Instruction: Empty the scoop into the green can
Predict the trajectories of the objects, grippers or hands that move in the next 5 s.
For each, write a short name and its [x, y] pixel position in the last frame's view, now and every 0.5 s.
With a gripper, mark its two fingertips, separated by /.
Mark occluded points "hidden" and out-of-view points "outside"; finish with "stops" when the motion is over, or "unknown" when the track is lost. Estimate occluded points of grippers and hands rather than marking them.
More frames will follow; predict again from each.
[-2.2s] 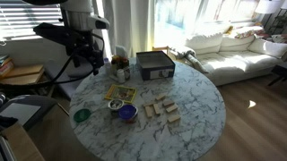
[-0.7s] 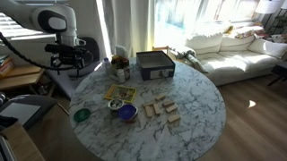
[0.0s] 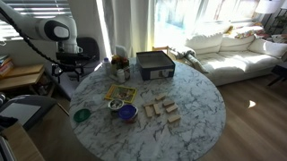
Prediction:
gripper: [78, 81]/[61, 83] [79, 81]/[62, 83] [83, 85]/[70, 88] [87, 91]/[78, 93] [89, 93]/[82, 95] [89, 94]/[82, 96] [90, 95]/[85, 98] [92, 97]/[88, 99] [93, 98]/[90, 100] [95, 99]/[92, 100] [95, 100]/[94, 101]

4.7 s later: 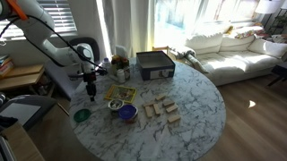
translucent white plastic scoop: [96, 99] [97, 98] [98, 97] [99, 96] [105, 95] [111, 94] [116, 94] [117, 94] [115, 96] [114, 96] [114, 93]
gripper: [95, 99]/[93, 101] [95, 101]/[94, 101] [95, 101]/[95, 101] [95, 98]/[95, 98] [97, 92]/[97, 92] [106, 96]/[106, 96] [112, 98]/[112, 99] [114, 97]/[114, 98] [111, 98]/[110, 99] [111, 97]/[110, 98] [111, 93]/[111, 94]

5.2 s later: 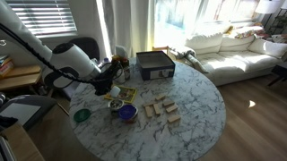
translucent white plastic scoop: [114, 92] [114, 93] [107, 93] [100, 92] [93, 93] [90, 97] [91, 98] [95, 99] [95, 101] [98, 104] [99, 105]
gripper: [112, 92]/[111, 93] [112, 93]/[112, 94] [104, 97]/[103, 98] [92, 94]/[91, 95] [90, 96]/[90, 97] [85, 104]/[84, 104] [88, 103]/[88, 103] [93, 104]/[93, 103] [92, 108]/[92, 107] [94, 109]/[94, 109] [96, 111]/[95, 110]

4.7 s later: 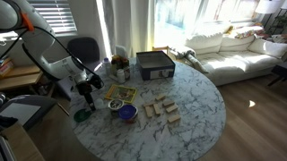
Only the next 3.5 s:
gripper: [95, 110]/[95, 110] [96, 111]/[96, 110] [96, 111]/[96, 109] [96, 110]/[96, 109] [96, 110]/[95, 106] [94, 103]/[93, 98] [92, 90]/[87, 87] [89, 80]/[79, 81]

